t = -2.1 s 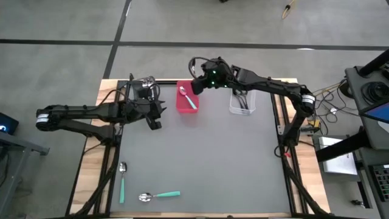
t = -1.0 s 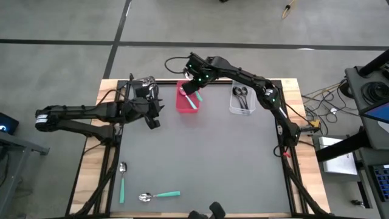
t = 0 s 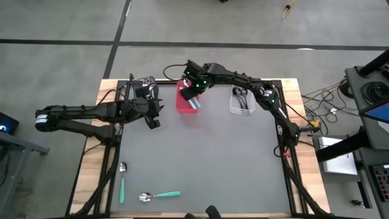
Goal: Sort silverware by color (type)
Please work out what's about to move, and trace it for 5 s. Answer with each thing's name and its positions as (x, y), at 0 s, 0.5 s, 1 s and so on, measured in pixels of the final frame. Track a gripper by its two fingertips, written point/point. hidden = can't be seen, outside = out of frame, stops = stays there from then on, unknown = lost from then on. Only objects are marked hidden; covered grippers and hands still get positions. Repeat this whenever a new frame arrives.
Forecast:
robot's left gripper: (162, 100)/(164, 105) (162, 100)/(164, 105) (162, 100)/(164, 105) (162, 100)/(164, 105) (162, 100)/(164, 105) (162, 100)/(164, 105) (162, 100)/(164, 105) (162, 100)/(164, 105) (164, 107)/(166, 111) (164, 118)/(165, 122) (161, 142)/(162, 145)
robot's right gripper: (192, 94)/(192, 94) (189, 95)/(190, 94) (187, 94)/(189, 94) (188, 95)/(189, 94) (188, 95)/(189, 94) (190, 96)/(191, 95) (191, 95)/(193, 94) (192, 105)/(193, 103) (199, 132)/(199, 130) (203, 137)/(203, 135) (205, 138)/(205, 136)

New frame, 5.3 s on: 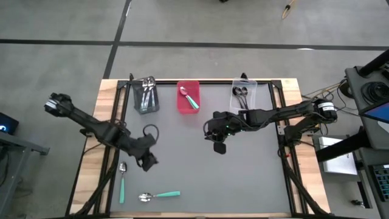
robot's left gripper: (156, 159)/(158, 161) (138, 183)/(140, 185) (127, 184)/(130, 186) (121, 177)/(125, 179) (124, 176)/(128, 177) (124, 177)/(129, 178) (119, 177)/(124, 178) (118, 179)/(123, 181) (119, 180)/(124, 181) (122, 180)/(124, 180) (128, 179)/(129, 179)
robot's right gripper: (205, 138)/(205, 136) (202, 136)/(202, 134) (202, 132)/(202, 129) (200, 125)/(199, 122) stops

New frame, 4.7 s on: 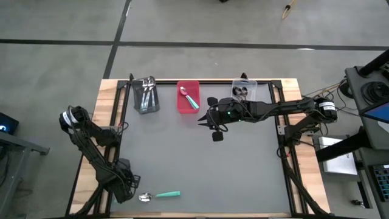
spoon with mint green handle: hidden (146, 170) (163, 149) (170, 129) (170, 125) (171, 124) (173, 124) (178, 123) (187, 122) (197, 121) (201, 121)
robot's left gripper: (122, 180)/(123, 180) (141, 173)/(141, 173) (164, 149)/(164, 150) (173, 122)/(173, 122) (170, 119)/(170, 119) (171, 119)/(171, 119) (174, 121)/(175, 121) (175, 121)/(176, 122) (175, 119)/(177, 123) (182, 137)/(182, 141) (187, 129)/(187, 132)
robot's right gripper: (198, 124)/(198, 121) (199, 124)/(199, 122) (200, 125)/(200, 123) (195, 121)/(196, 118) (191, 125)/(191, 124) (184, 126)/(187, 118) (181, 121)/(184, 113) (183, 116)/(183, 116) (189, 120)/(189, 120) (199, 120)/(199, 120) (197, 122)/(197, 122)

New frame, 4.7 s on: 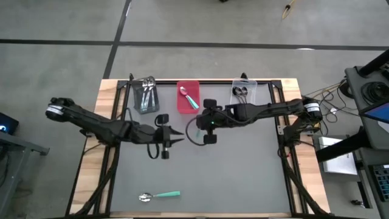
spoon with mint green handle: (201, 121) (201, 121) (201, 121) (201, 122) (200, 122) (194, 116) (189, 111) (183, 105) stops
robot's left gripper: (184, 135)/(184, 139) (189, 124)/(190, 128) (199, 122)/(200, 128) (201, 124)/(201, 124) (200, 122)/(200, 122) (192, 107)/(192, 107) (186, 101)/(186, 101) (178, 94)/(178, 94) stops
robot's right gripper: (198, 122)/(198, 122) (197, 122)/(197, 122) (198, 122)/(198, 122) (199, 122)/(199, 122) (198, 120)/(199, 116) (201, 115)/(202, 111) (192, 115)/(197, 109) (189, 115)/(193, 109) (186, 114)/(191, 108) (186, 111)/(191, 105) (188, 109)/(190, 107)

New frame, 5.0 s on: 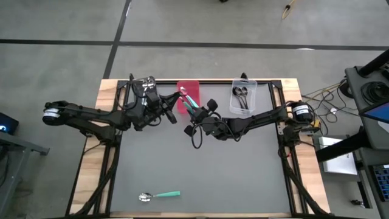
spoon with mint green handle: (185, 105) (185, 104) (187, 97) (188, 91) (188, 90) (190, 99) (193, 100) (193, 96) stops
robot's left gripper: (179, 94)/(179, 94) (179, 95)/(179, 95) (175, 94)/(179, 99) (159, 92)/(164, 97) (151, 88)/(157, 93) (147, 86)/(152, 92) stops
robot's right gripper: (188, 109)/(190, 107) (189, 110)/(191, 108) (192, 108)/(193, 106) (195, 103)/(196, 101) (194, 101)/(196, 100) (197, 107)/(199, 106) (199, 110)/(201, 110) (198, 104)/(200, 103) (197, 103)/(199, 103) stops

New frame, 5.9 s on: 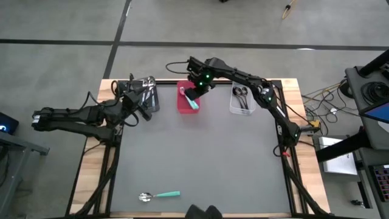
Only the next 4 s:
spoon with mint green handle: (159, 195) (159, 195) (159, 195) (159, 195) (159, 195) (159, 195) (159, 195) (159, 193) (160, 184)
robot's left gripper: (148, 88)/(153, 93) (148, 90)/(153, 95) (157, 106)/(160, 112) (161, 132)/(163, 138) (161, 155)/(162, 161) (160, 177)/(160, 184) (160, 196)/(160, 204) (157, 192)/(158, 199) (161, 178)/(162, 182)
robot's right gripper: (193, 100)/(196, 98) (183, 113)/(185, 110) (177, 134)/(178, 131) (178, 155)/(178, 153) (183, 165)/(183, 163) (183, 174)/(183, 172) (183, 187)/(183, 185) (184, 194)/(184, 191) (180, 190)/(180, 188)

